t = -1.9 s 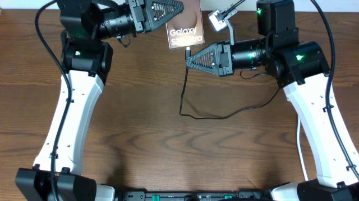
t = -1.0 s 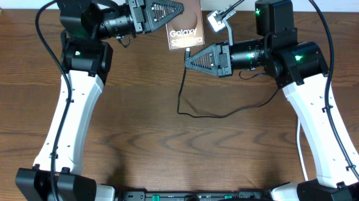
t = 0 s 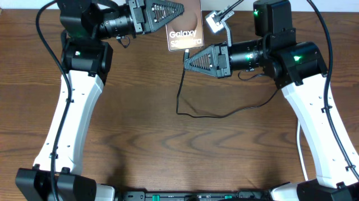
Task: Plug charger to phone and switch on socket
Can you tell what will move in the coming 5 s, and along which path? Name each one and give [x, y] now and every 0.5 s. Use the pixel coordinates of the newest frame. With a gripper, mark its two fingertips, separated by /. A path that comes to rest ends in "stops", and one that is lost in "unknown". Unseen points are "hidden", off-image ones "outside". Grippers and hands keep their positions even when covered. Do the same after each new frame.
Galaxy smartphone: [184, 18] [184, 19] [184, 19] [184, 20] [184, 21] [185, 22] stops
robot's left gripper: [187, 10]/[188, 10] [188, 12]/[188, 12] [188, 13]/[188, 13] [188, 13]/[188, 13] [188, 14]/[188, 14] [188, 16]/[188, 16] [189, 17]/[189, 17] stops
robot's right gripper: [186, 64]/[186, 64] [186, 66]/[186, 66] [186, 66]/[186, 66] [186, 66]/[186, 66] [188, 66]/[188, 66] [189, 68]/[189, 68] [187, 71]/[187, 71] stops

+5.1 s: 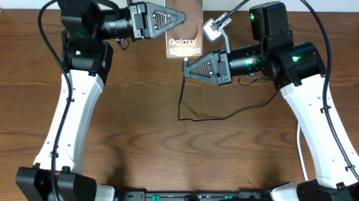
robot's right gripper: [185, 73]/[185, 73] [185, 73]/[185, 73] [184, 74]/[184, 74] [183, 74]/[183, 74] [191, 67]/[191, 67] [195, 69]/[195, 69] [186, 75]/[186, 75] [184, 76]/[184, 76] [184, 71]/[184, 71] stops

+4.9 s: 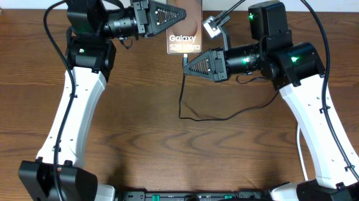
robot's right gripper: [185, 69]/[185, 69] [185, 69]/[185, 69] [185, 69]/[185, 69] [185, 69]/[185, 69] [183, 66]/[183, 66] [183, 69]/[183, 69] [186, 68]/[186, 68] [186, 66]/[186, 66] [186, 63]/[186, 63] [187, 62]/[187, 62] [186, 60]/[186, 60]

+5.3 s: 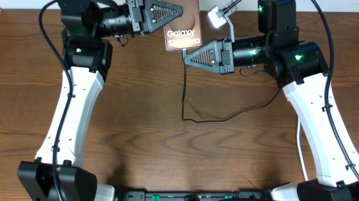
Galaxy smartphone: [181, 17] [181, 17] [182, 17] [182, 19] [181, 17] [194, 29] [196, 39] [192, 49] [188, 59] [185, 65] [184, 67]
black charging cable: [227, 98] [227, 97] [227, 96] [227, 96] [226, 98] [228, 103] [229, 104] [231, 110] [233, 116] [234, 120] [234, 121]
robot's left gripper: [187, 14]/[187, 14] [187, 14]/[187, 14] [187, 14]/[187, 14] [187, 15]/[187, 15] [185, 18]/[185, 17] [198, 34]/[199, 34] [199, 41]/[199, 41] [181, 44]/[181, 44] [189, 61]/[189, 60] [186, 67]/[187, 66] [184, 71]/[185, 70]
robot's right gripper: [186, 60]/[186, 60] [186, 59]/[186, 59] [186, 58]/[186, 58] [184, 61]/[189, 58] [194, 63]/[210, 66] [212, 68]/[234, 73] [215, 72]/[238, 77] stops

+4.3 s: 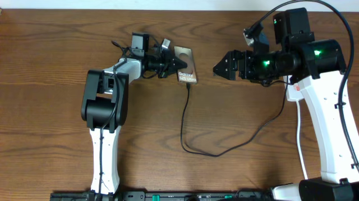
Galaxy smartphone: [186, 65] [184, 66] [183, 68] [182, 69] [181, 70] [178, 69] [174, 69] stops
robot's left gripper: [187, 66]/[187, 66] [185, 69]/[185, 68] [183, 72]/[186, 69] [179, 73]/[185, 68] [173, 73]/[181, 68] [162, 69]/[174, 64] [153, 68]/[169, 63] [123, 47]/[149, 42] [89, 77]/[123, 71] [88, 102]/[121, 96] [88, 104]/[121, 97]
robot's right gripper: [215, 70]/[238, 74] [215, 70]/[238, 74] [215, 70]/[238, 75] [215, 72]/[239, 76] [217, 75]/[242, 79] [218, 76]/[243, 79] [219, 76]/[244, 80] [231, 71]/[259, 79] [267, 62]/[293, 79] [295, 62]/[320, 84] [323, 60]/[346, 86]

